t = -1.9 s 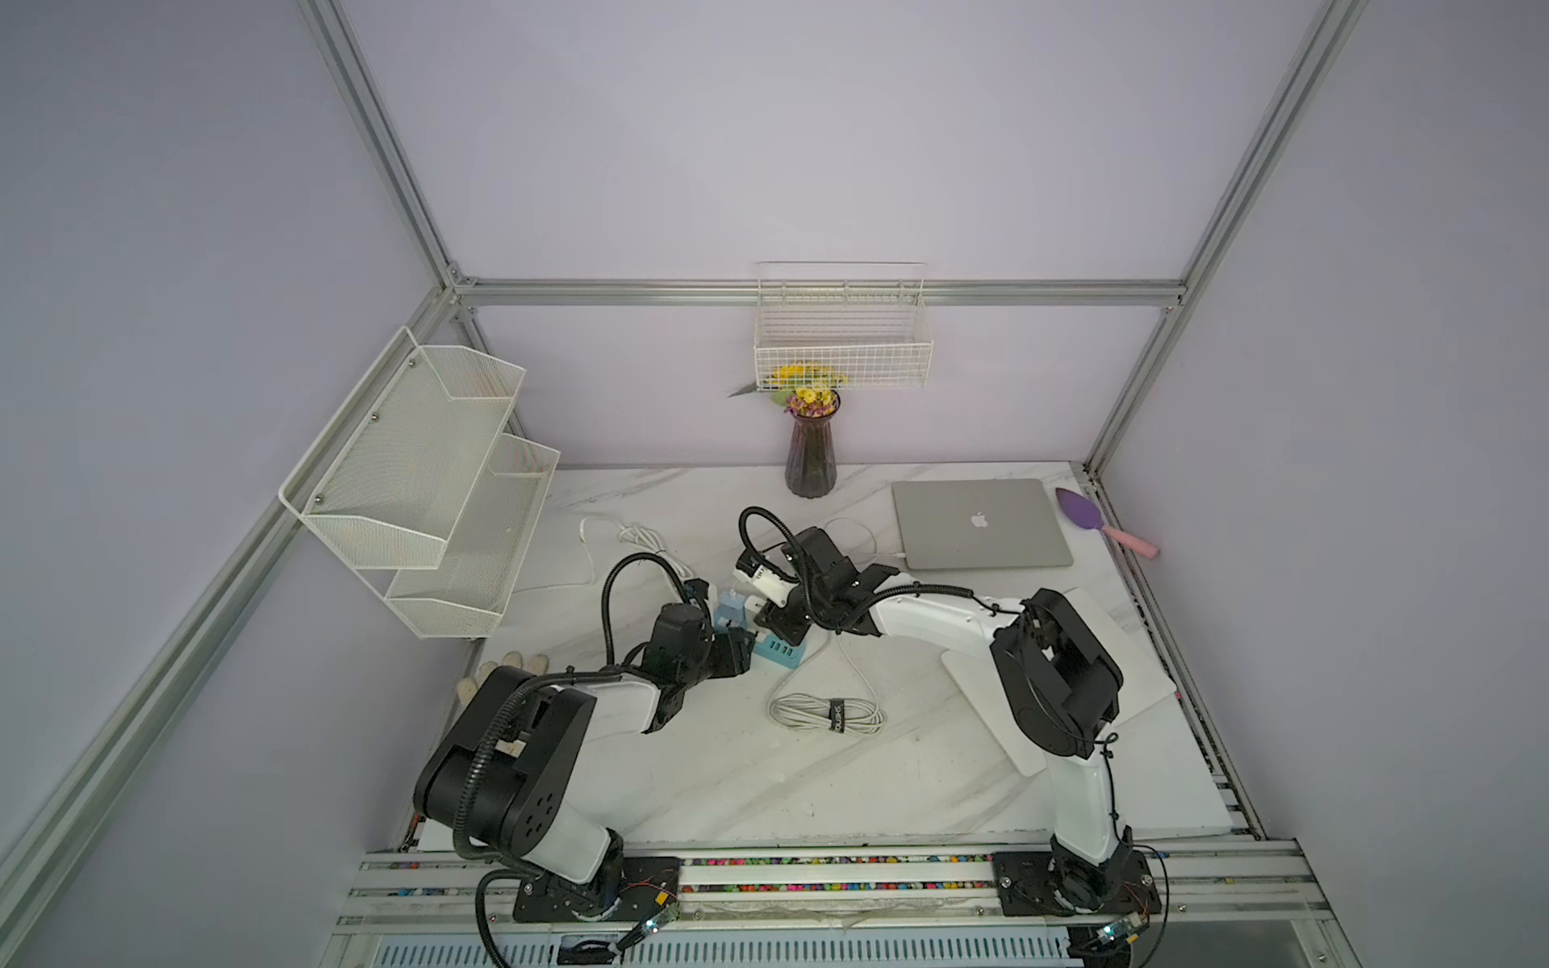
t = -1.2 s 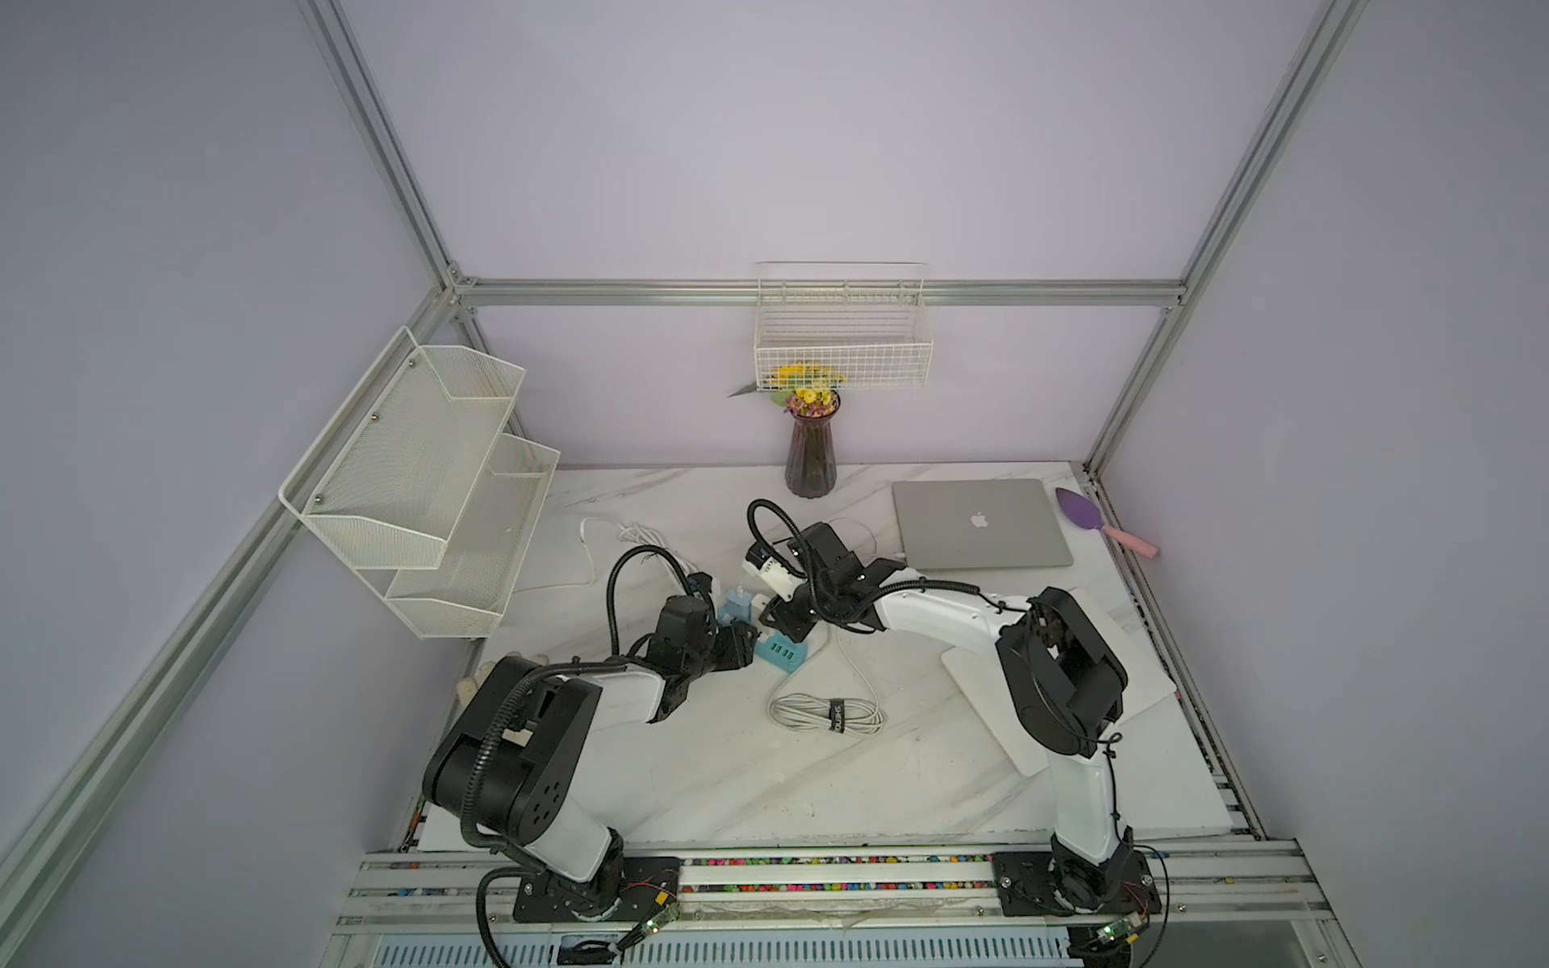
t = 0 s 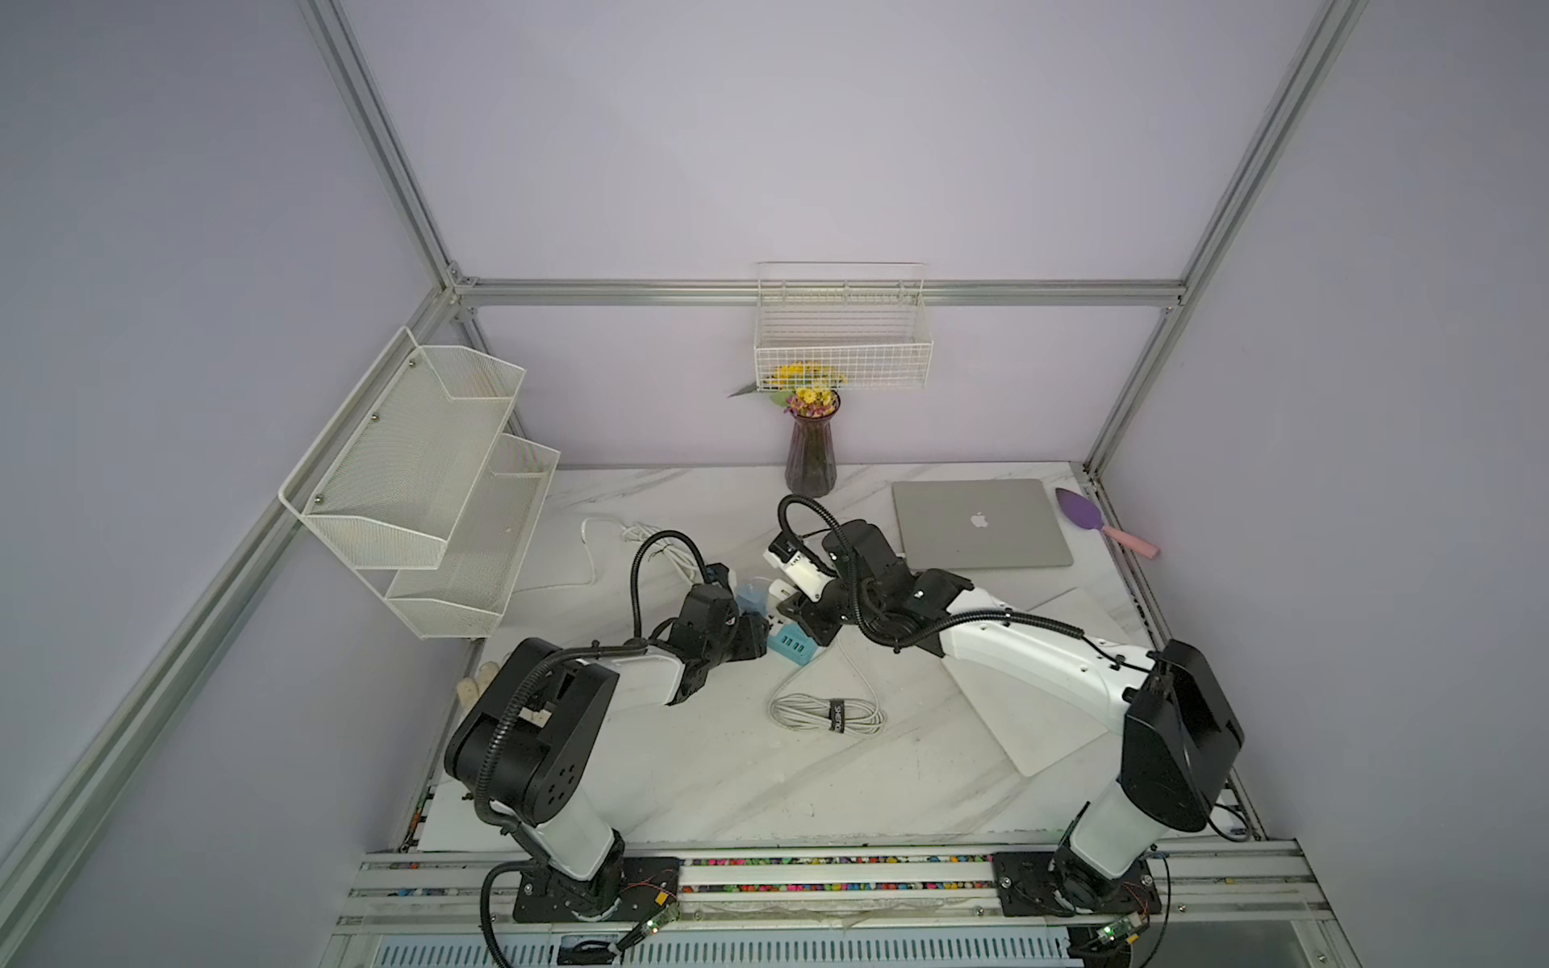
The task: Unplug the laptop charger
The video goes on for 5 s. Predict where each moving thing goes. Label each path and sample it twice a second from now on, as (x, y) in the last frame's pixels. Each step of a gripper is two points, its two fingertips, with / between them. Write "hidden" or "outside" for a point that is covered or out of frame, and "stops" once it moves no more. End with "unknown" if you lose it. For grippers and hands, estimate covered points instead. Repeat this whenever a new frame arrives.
white charger brick: (787, 595) (844, 620) (898, 644) stops
robot's left gripper: (737, 634)/(766, 631) (703, 610)/(748, 610) (744, 456)/(787, 472) (850, 473)/(876, 506) (870, 528)/(891, 560) (883, 546)/(887, 554) (885, 552)/(885, 552) (875, 549)/(875, 549) (873, 553)/(874, 553) (859, 549)/(860, 550) (841, 488)/(869, 529)
robot's right gripper: (782, 607)/(792, 594) (922, 565)/(935, 567) (896, 638)/(907, 642) (905, 590)/(937, 600) (892, 530)/(920, 540) (901, 522)/(927, 534) (905, 532)/(931, 546) (897, 529)/(934, 534) (885, 529)/(923, 532) (894, 534)/(931, 541) (900, 471)/(937, 479)

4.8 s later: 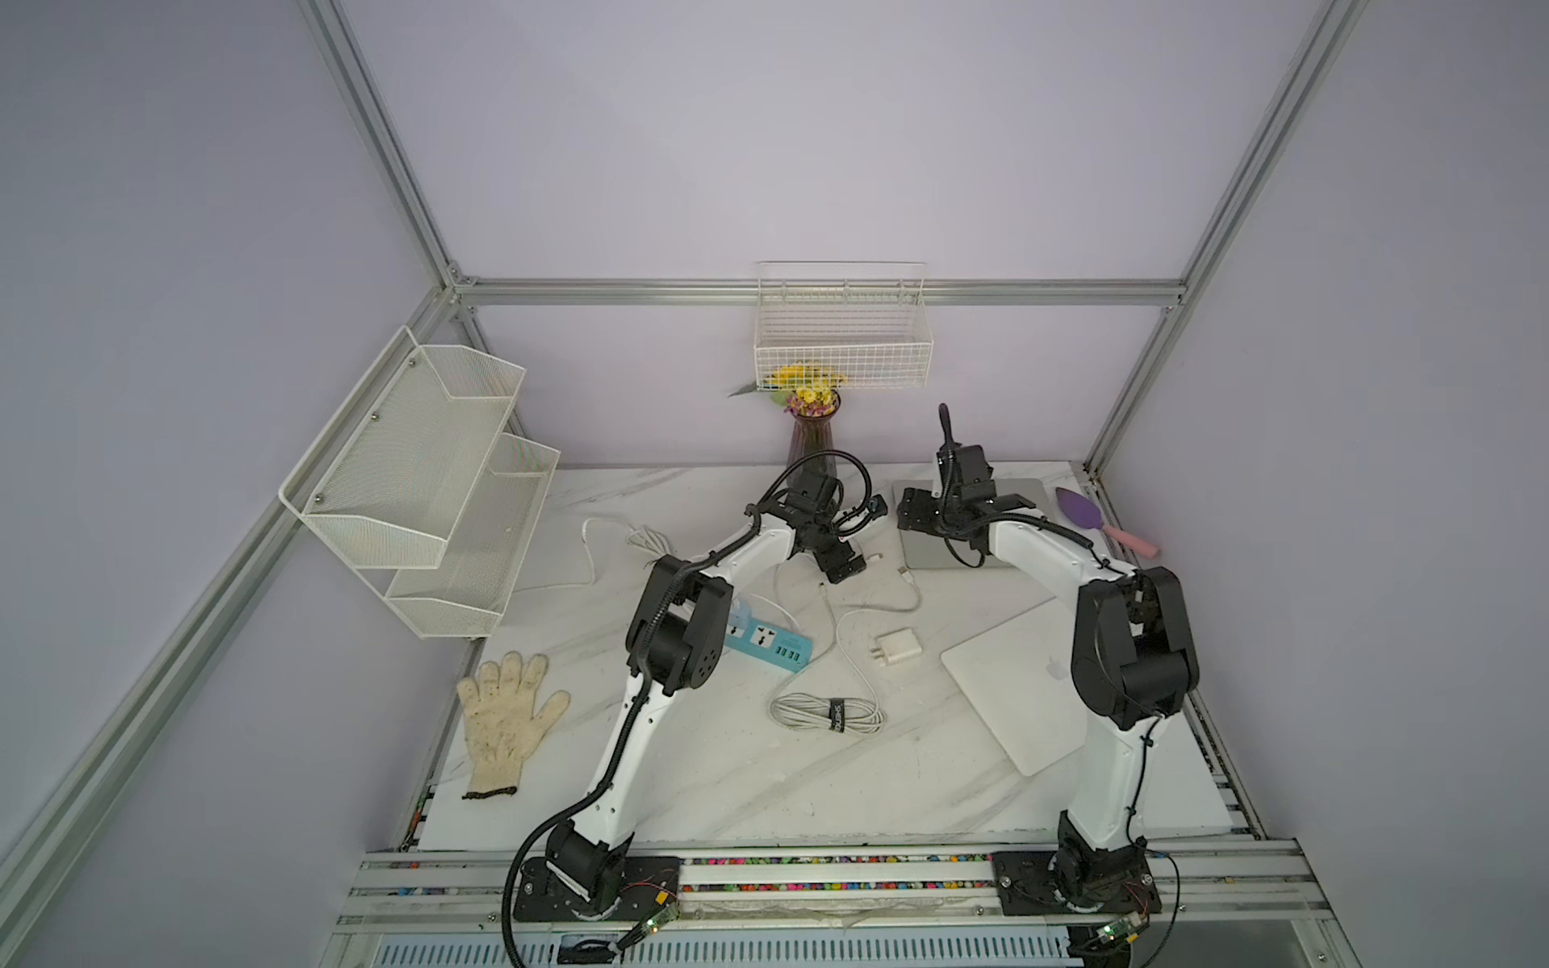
robot's left gripper: (846, 524)/(866, 565) (770, 403)/(813, 428) (677, 567)/(703, 559) (675, 592)/(708, 580) (666, 599)/(700, 587) (667, 600)/(701, 588) (694, 610)/(724, 599) (695, 609)/(725, 599) (703, 612)/(730, 603) (707, 603)/(736, 596) (712, 602)/(742, 599)
robot's right gripper: (899, 510)/(936, 518) (875, 464)/(906, 467) (749, 530)/(772, 514) (725, 584)/(742, 567) (728, 607)/(740, 595) (730, 606)/(736, 600) (731, 606)/(734, 604) (731, 607)/(734, 604) (733, 605)/(735, 602) (738, 600)/(741, 598) (744, 599)/(747, 597)

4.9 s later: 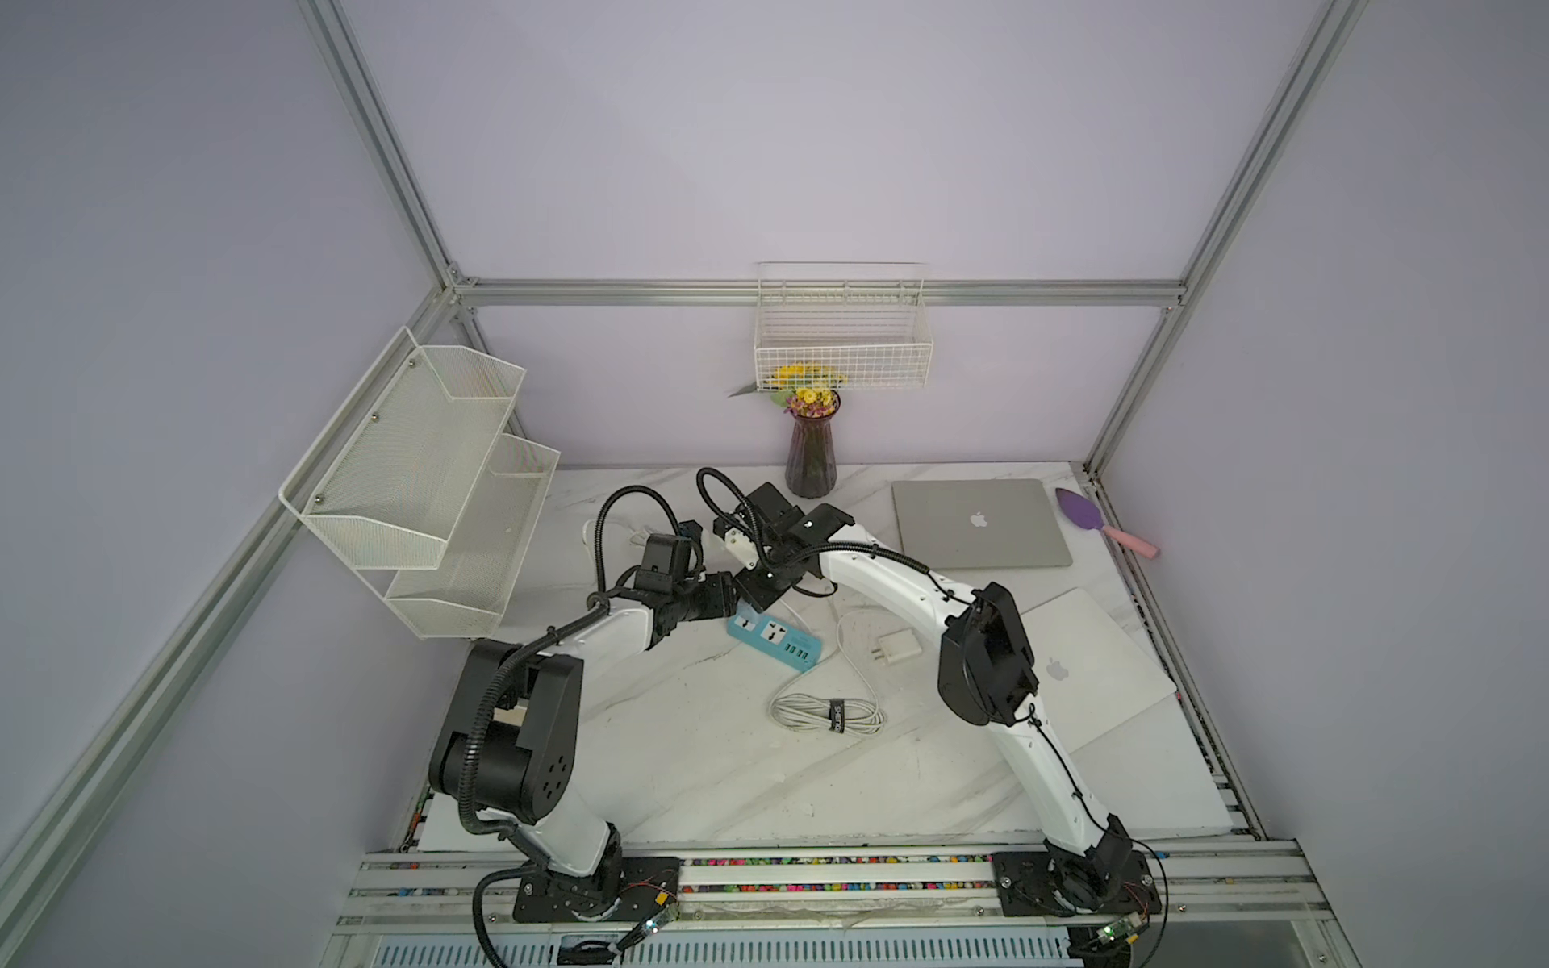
robot's left gripper: (712, 600)/(742, 597) (718, 601)/(747, 599) (721, 622)/(751, 622) (699, 618)/(737, 619) (735, 604)/(773, 619) (738, 601)/(773, 619) (719, 591)/(761, 610) (733, 613)/(772, 633) (744, 593)/(779, 612) (756, 598)/(774, 608) (756, 606)/(774, 617)

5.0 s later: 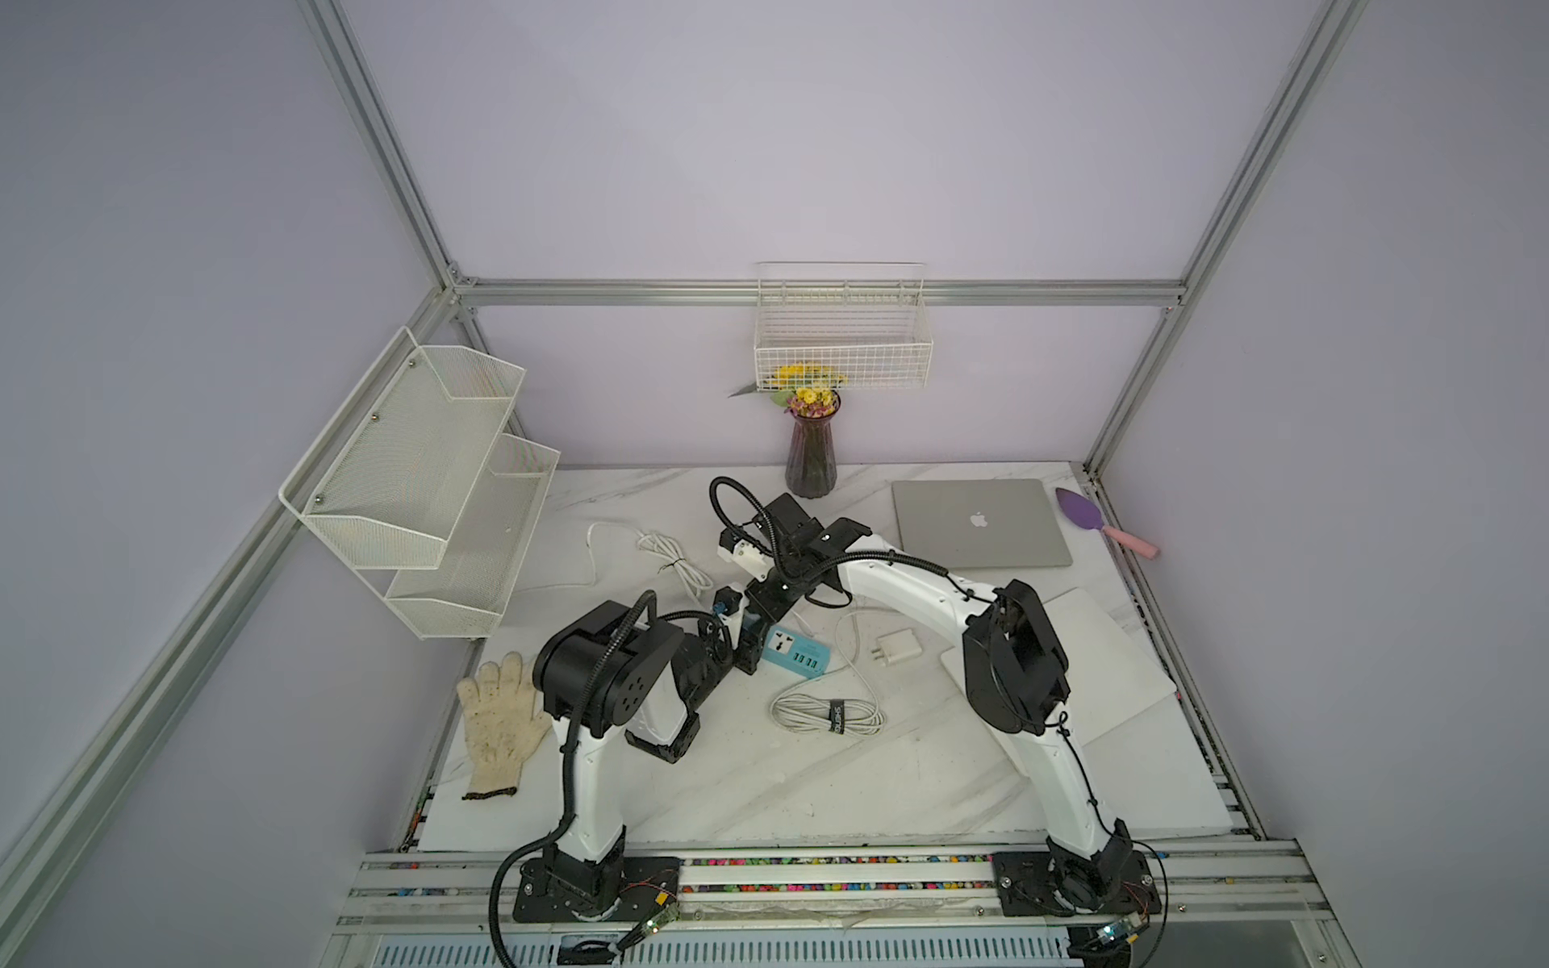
light blue charger: (753, 620) (756, 618) (760, 616) (762, 615) (761, 616) (757, 617) (752, 602) (748, 588) (744, 573) stops
robot's left gripper: (756, 606)/(774, 617) (759, 610)/(778, 621) (762, 610)/(780, 621) (762, 610)/(780, 621) (760, 608)/(778, 619) (755, 600)/(775, 610) (749, 593)/(769, 601) (754, 515)/(775, 520) (737, 552)/(757, 553) (712, 557)/(762, 559) (560, 569)/(623, 553)
robot's right gripper: (749, 608)/(752, 606) (752, 608)/(755, 606) (749, 597)/(752, 595) (814, 532)/(822, 530) (822, 548)/(864, 540) (830, 549)/(869, 542) (800, 617)/(826, 606) (821, 611)/(856, 598) (852, 573)/(894, 563) (882, 533)/(939, 528) (1003, 558)/(1064, 571)

